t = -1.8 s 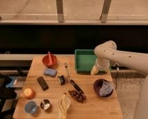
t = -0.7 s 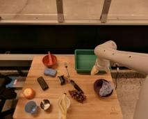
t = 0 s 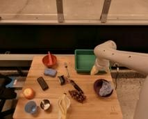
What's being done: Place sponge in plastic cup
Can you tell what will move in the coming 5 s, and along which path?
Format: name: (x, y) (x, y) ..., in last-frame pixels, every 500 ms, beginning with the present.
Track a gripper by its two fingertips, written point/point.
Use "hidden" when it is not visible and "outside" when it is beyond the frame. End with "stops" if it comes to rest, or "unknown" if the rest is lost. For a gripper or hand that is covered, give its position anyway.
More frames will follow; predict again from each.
robot's right gripper: (93, 74)/(109, 73) (87, 73)/(101, 69) (77, 72)/(91, 65) (62, 74)/(73, 63) (53, 78)/(61, 64) (53, 78)/(62, 65) (52, 76)/(59, 64) (50, 74)/(56, 62) (48, 76)/(54, 64) (48, 78)/(54, 66) (46, 79)/(51, 67)

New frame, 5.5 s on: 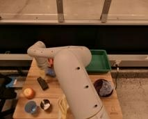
red bowl: (50, 60) (51, 59) (51, 57) hidden hidden hidden hidden hidden hidden hidden hidden
pink utensil: (50, 58) (51, 56) (51, 55) hidden hidden hidden hidden hidden hidden hidden hidden
robot's right gripper: (45, 78)/(50, 66) (46, 76)/(51, 65) (45, 75)/(50, 64) (45, 76)/(49, 65) (46, 77)/(49, 66) (46, 76)/(50, 65) (47, 75)/(51, 65) (46, 75)/(50, 65) (45, 76)/(50, 65) (46, 76)/(50, 65) (48, 74)/(51, 68)

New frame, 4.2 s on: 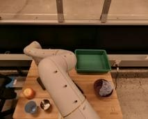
blue sponge: hidden hidden hidden hidden (51, 68) (51, 67) (49, 68) (47, 69) (43, 73) (41, 75) (40, 76)
robot's right gripper: (46, 76)/(50, 65) (47, 75)/(51, 65) (49, 73)/(50, 69) (49, 69)/(49, 68) (49, 66)/(50, 66) (49, 65)/(50, 64) (48, 64)/(49, 64) (44, 66)/(45, 65) (40, 69)/(40, 68) (37, 73)/(37, 72) (37, 73)/(37, 72)

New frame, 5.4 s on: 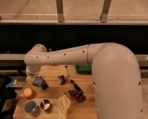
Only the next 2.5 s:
blue sponge: (37, 81) (32, 87) (29, 92) (27, 97) (26, 101) (27, 103)
robot's right gripper: (33, 78)/(33, 77) (28, 84)/(28, 82) (23, 91)/(24, 90) (21, 94)/(21, 92) (21, 96)/(21, 95) (22, 98)/(22, 97)

